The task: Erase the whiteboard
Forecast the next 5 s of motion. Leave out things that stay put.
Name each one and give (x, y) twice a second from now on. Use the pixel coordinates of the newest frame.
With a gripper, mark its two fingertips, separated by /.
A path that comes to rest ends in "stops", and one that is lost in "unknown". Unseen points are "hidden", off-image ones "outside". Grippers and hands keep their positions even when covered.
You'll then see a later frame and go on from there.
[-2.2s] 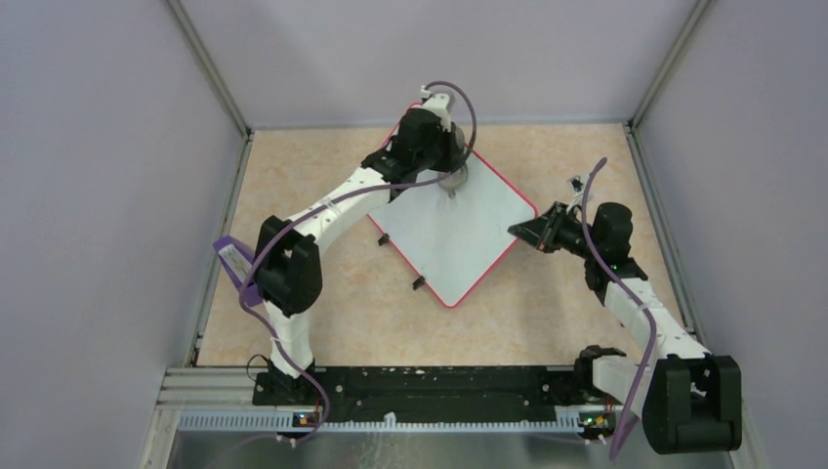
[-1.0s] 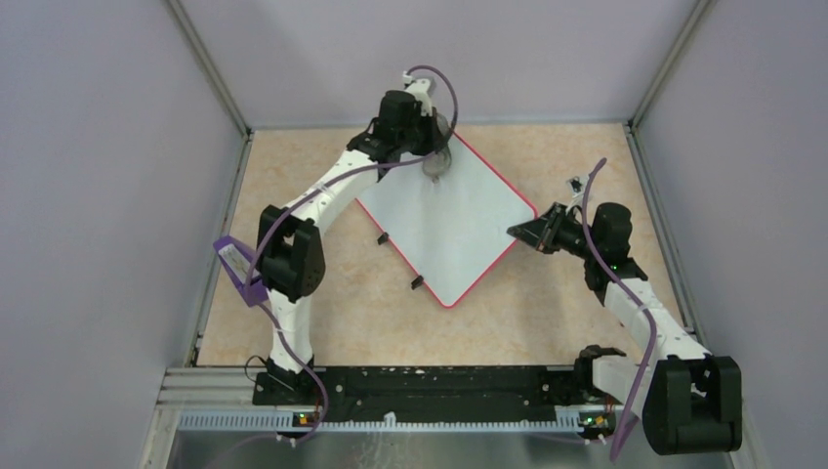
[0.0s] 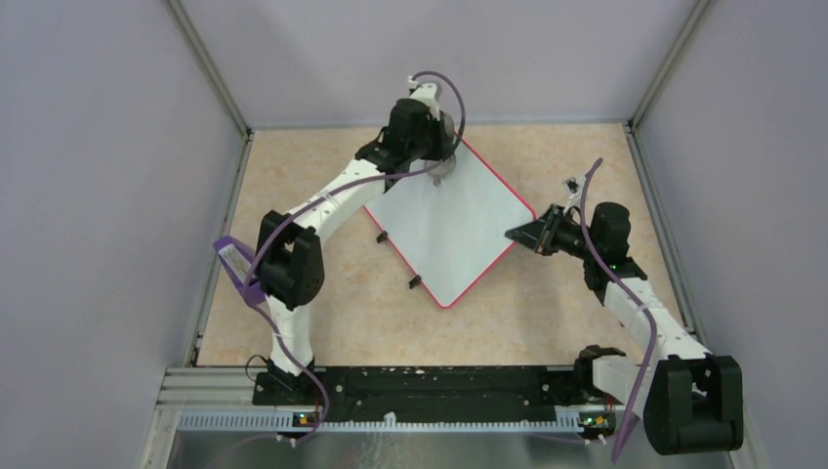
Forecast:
grey sponge: (442, 146) (443, 142) (406, 126) (405, 138) (403, 133) (401, 127) (407, 122) (416, 113) (405, 126) (420, 110) (408, 104)
robot's left gripper: (450, 144)/(450, 144) (454, 136)/(454, 136) (409, 120)/(409, 120) (418, 136)/(418, 136) (434, 132)/(434, 132) (410, 125)/(410, 125) (429, 148)/(429, 148) (421, 109)/(421, 109) (410, 126)/(410, 126) (432, 112)/(432, 112) (418, 101)/(418, 101)

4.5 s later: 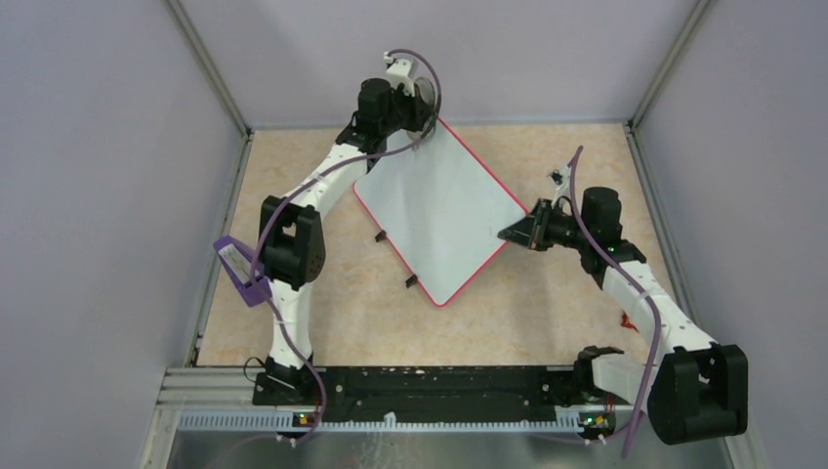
red-framed whiteboard: (437, 202) (437, 202) (437, 202) (436, 202) (434, 201) (434, 201) (433, 201) (430, 197) (426, 192) stops
grey sponge: (422, 109) (408, 104) (396, 121) (410, 120) (424, 115) (424, 130) (423, 144) (408, 173) (392, 196) (373, 212) (355, 231)
robot's left gripper: (432, 110)/(432, 110) (416, 102)/(416, 102) (395, 137)/(395, 137) (421, 112)/(421, 112) (433, 108)/(433, 108) (407, 115)/(407, 115) (436, 133)/(436, 133) (373, 194)/(373, 194) (412, 205)/(412, 205) (376, 204)/(376, 204) (362, 226)/(362, 226)
robot's right gripper: (500, 234)/(500, 234) (499, 233)/(499, 233) (498, 234)/(498, 234) (496, 238)/(496, 238) (495, 240)/(495, 240) (494, 239)/(494, 239) (494, 239)/(494, 239) (491, 233)/(491, 233) (488, 224)/(488, 224) (485, 217)/(485, 217) (489, 215)/(502, 216)

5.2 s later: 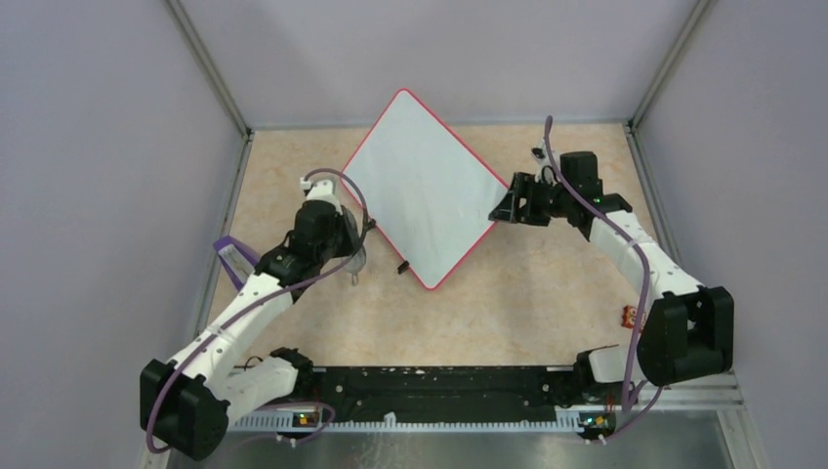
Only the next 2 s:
grey sponge: (351, 241) (334, 287) (333, 292) stops
robot's left gripper: (355, 235)/(355, 235) (337, 278)/(337, 278) (316, 293)/(342, 275) (317, 233)/(350, 220) (272, 162)/(315, 174)
robot's right gripper: (490, 215)/(508, 217) (498, 216)/(520, 215) (531, 212)/(557, 204) (618, 198)/(661, 189) (695, 197)/(749, 201)

